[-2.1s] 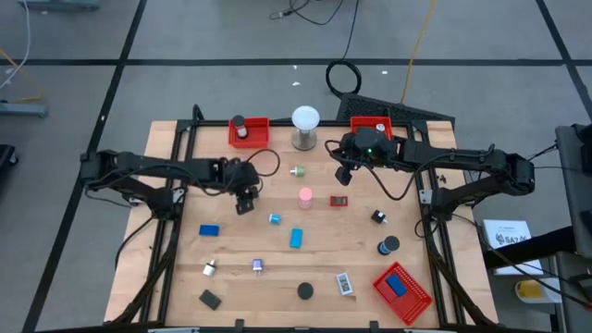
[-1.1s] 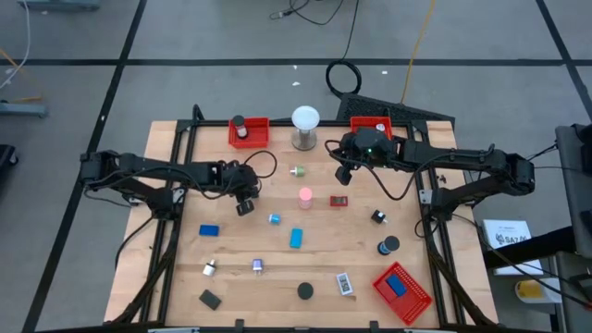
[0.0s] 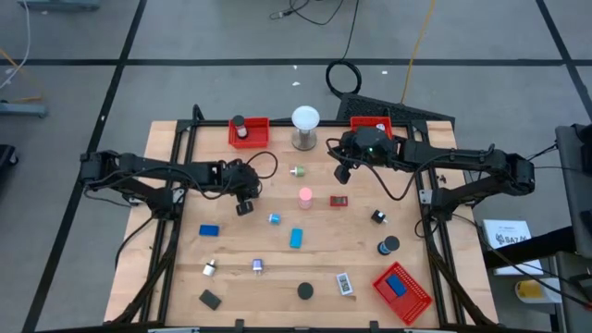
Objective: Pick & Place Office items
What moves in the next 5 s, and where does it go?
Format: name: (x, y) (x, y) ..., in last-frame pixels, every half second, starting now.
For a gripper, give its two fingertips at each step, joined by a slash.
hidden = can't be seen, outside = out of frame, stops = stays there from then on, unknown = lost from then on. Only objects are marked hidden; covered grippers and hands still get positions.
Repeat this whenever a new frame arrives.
small black block: hidden hidden hidden hidden hidden (279, 193) (279, 193) hidden hidden (288, 167) (297, 160)
robot's left gripper: (254, 187)/(255, 192) (258, 187)/(259, 189) (264, 180)/(265, 182) (263, 172)/(260, 186) (262, 171)/(258, 183) (267, 183)/(267, 189) (275, 190)/(280, 200) (274, 190)/(284, 202) (278, 187)/(282, 192) (283, 164)/(287, 172) (291, 157)/(295, 166)
robot's right gripper: (328, 152)/(329, 151) (328, 152)/(329, 151) (328, 152)/(329, 151) (327, 154)/(328, 152) (326, 156)/(327, 155) (326, 156)/(327, 155) (326, 156)/(327, 155) (326, 157)/(327, 155) (326, 158)/(327, 157) (320, 167)/(322, 166) (303, 164)/(307, 165)

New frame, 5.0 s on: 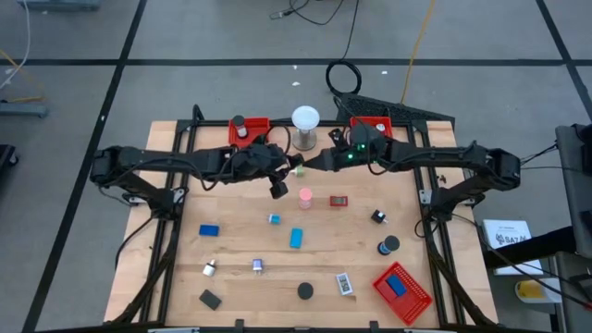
small black block: (297, 160) (292, 166) (292, 160) (292, 148) (293, 144) (291, 142) (282, 137) hidden hidden hidden hidden
robot's left gripper: (291, 157)/(295, 166) (292, 162)/(295, 171) (288, 153)/(294, 167) (290, 130)/(297, 145) (295, 134)/(300, 149) (295, 136)/(299, 147) (279, 134)/(283, 144) (284, 173)/(288, 179) (281, 181)/(287, 186) (288, 179)/(294, 184) (299, 170)/(304, 176)
robot's right gripper: (303, 164)/(307, 165) (296, 162)/(299, 163) (295, 156)/(296, 157) (299, 141)/(296, 143) (300, 140)/(297, 141) (300, 140)/(297, 141) (306, 144)/(306, 143) (350, 146)/(350, 145) stops

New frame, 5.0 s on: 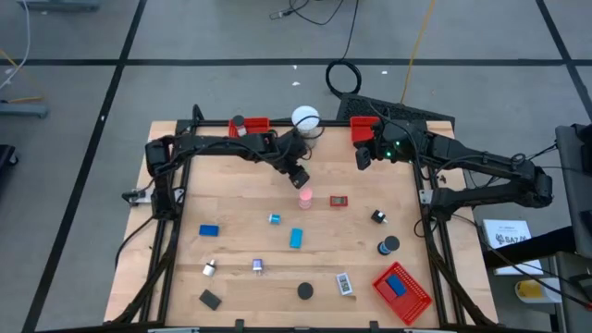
robot's left gripper: (299, 170)/(304, 176) (312, 175)/(316, 182) (313, 175)/(317, 183) (313, 174)/(317, 181) (313, 174)/(318, 181) (313, 173)/(319, 182) (317, 160)/(319, 165) (298, 163)/(298, 163) (271, 167)/(271, 168) stops
robot's right gripper: (354, 144)/(354, 144) (354, 144)/(354, 143) (354, 143)/(354, 143) (354, 143)/(354, 143) (353, 143)/(354, 143) (353, 143)/(353, 142) (354, 144)/(354, 144) (355, 148)/(355, 147) (331, 179)/(333, 176) (317, 188)/(318, 173) (315, 190)/(313, 176)

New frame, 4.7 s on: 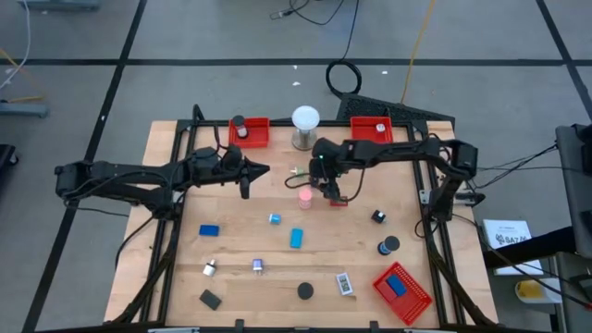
robot's right gripper: (317, 187)/(316, 171) (311, 188)/(309, 175) (318, 188)/(316, 175) (316, 186)/(315, 172) (313, 185)/(314, 175) (314, 186)/(316, 179) (312, 187)/(316, 176) (309, 183)/(312, 177) (334, 157)/(340, 153) (373, 124)/(381, 123) (373, 131)/(381, 131)

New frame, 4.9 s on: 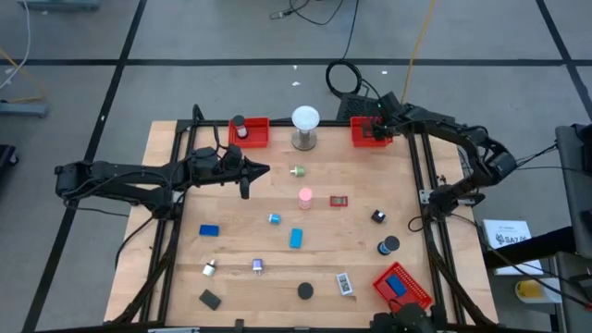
robot's right gripper: (374, 131)/(382, 130) (377, 135)/(384, 136) (376, 134)/(387, 135) (375, 124)/(383, 124) (338, 147)/(339, 147) (320, 162)/(320, 162) (315, 179)/(315, 179) (333, 195)/(333, 195) (349, 196)/(350, 195) (369, 211)/(374, 207) (387, 245)/(400, 233)

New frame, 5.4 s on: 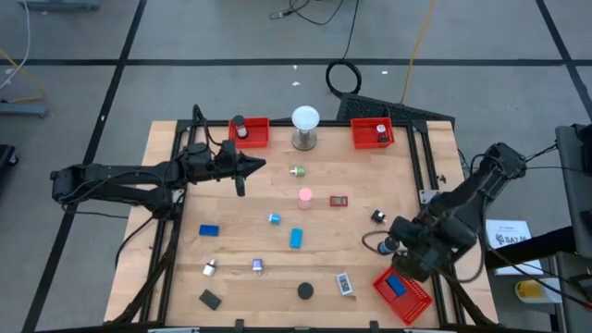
blue bottle with black cap: (388, 245) (388, 245) (387, 246) (381, 243) (350, 225) (320, 206) (290, 184) hidden hidden hidden (279, 182)
robot's left gripper: (266, 161)/(266, 162) (266, 161)/(266, 162) (266, 160)/(266, 160) (264, 157)/(264, 157) (249, 147)/(249, 147) (247, 146)/(248, 146) (238, 139)/(238, 139) stops
robot's right gripper: (395, 256)/(407, 236) (397, 255)/(406, 235) (387, 255)/(395, 236) (383, 250)/(388, 239) (372, 234)/(375, 223) (323, 212)/(325, 201) (279, 180)/(283, 170) (280, 186)/(282, 176) (277, 185)/(280, 174) (275, 188)/(279, 176) (272, 172)/(277, 156)

